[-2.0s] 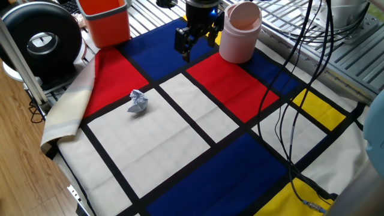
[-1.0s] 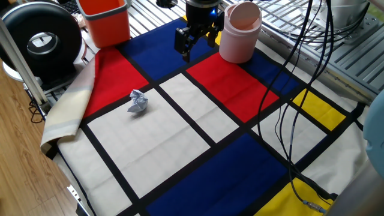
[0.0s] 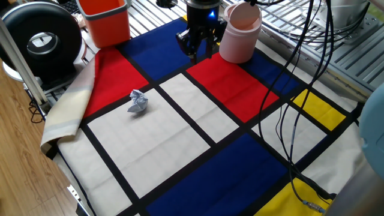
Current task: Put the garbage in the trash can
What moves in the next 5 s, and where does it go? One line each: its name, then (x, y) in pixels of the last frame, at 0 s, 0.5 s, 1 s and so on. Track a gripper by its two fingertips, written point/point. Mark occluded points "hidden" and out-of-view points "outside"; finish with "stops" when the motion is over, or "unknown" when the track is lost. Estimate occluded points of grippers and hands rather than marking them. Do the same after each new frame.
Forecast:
gripper: (199, 60)/(200, 60) (201, 62)/(201, 62) (198, 63)/(198, 63) (197, 63)/(197, 63) (193, 63)/(194, 63) (176, 62)/(177, 62) (160, 64)/(160, 64) (153, 70)/(153, 70) (150, 73)/(151, 73) stops

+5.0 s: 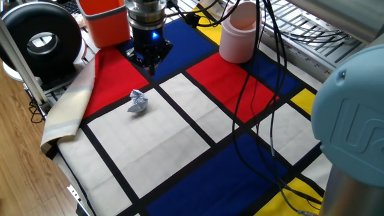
gripper: (150, 73)/(150, 73) (149, 75)/(149, 74) (140, 76)/(149, 73) (129, 82)/(149, 74) (126, 85)/(148, 74) (124, 87)/(147, 74) (121, 88)/(142, 75) (117, 89)/(137, 77) (119, 93)/(138, 81) (124, 97)/(142, 85) (126, 100)/(143, 88)

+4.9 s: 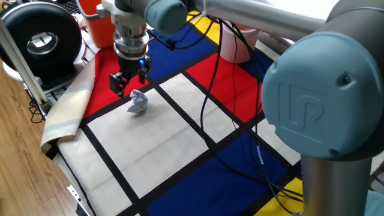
crumpled paper ball: (138, 101) (138, 102) (138, 102) (138, 103) (146, 87) (149, 81) (156, 73) (158, 71) (158, 71) (170, 61) (172, 59)
gripper: (129, 99)/(145, 88) (127, 101)/(145, 90) (125, 106)/(143, 95) (135, 104)/(141, 100) (141, 98)/(141, 98) (148, 85)/(148, 85) (163, 65)/(163, 65) (175, 56)/(175, 56) (172, 58)/(173, 58) (150, 72)/(150, 72) (154, 66)/(154, 66)

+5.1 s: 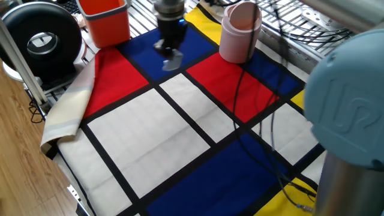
crumpled paper ball: (172, 59) (172, 59) (176, 59) (183, 52) (198, 43) (217, 31) (217, 31) (220, 27) (224, 23) (229, 19) (233, 17)
gripper: (148, 73)/(148, 73) (156, 65)/(157, 65) (174, 60)/(174, 60) (177, 59)/(177, 59) (181, 55)/(181, 54) (182, 54)/(182, 54) (201, 39)/(201, 39) (213, 31)/(213, 31) (213, 30)/(213, 30) (213, 27)/(214, 27) (220, 25)/(220, 25)

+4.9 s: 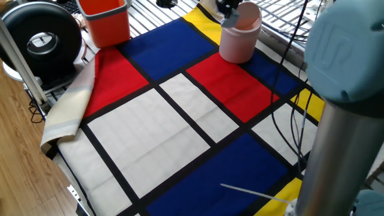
crumpled paper ball: (230, 18) (244, 11) (241, 15) (241, 16) (238, 18) (236, 20) (243, 20) (245, 20) (245, 20) (245, 19) (238, 17)
gripper: (235, 13)/(235, 13) (240, 12)/(240, 12) (237, 16)/(238, 16) (234, 19)/(234, 19) (232, 22)/(232, 21) (239, 21)/(239, 21) (246, 21)/(246, 21) (244, 22)/(245, 22) (242, 19)/(242, 19) (237, 17)/(237, 17) (229, 15)/(229, 15)

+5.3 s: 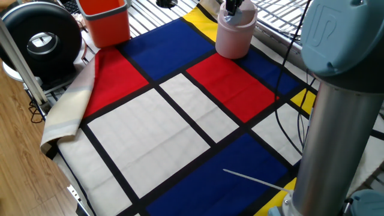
crumpled paper ball: (233, 17) (233, 17) (237, 19) (241, 21) (241, 21) (241, 21) (241, 22) (242, 23) (243, 21) stops
gripper: (230, 16)/(230, 16) (234, 17)/(235, 17) (237, 20)/(237, 20) (237, 22)/(237, 22) (237, 25)/(240, 22) (237, 25)/(241, 20) (236, 24)/(240, 18) (237, 22)/(240, 14) (239, 17)/(242, 12) (241, 13)/(244, 7) (242, 11)/(244, 8)

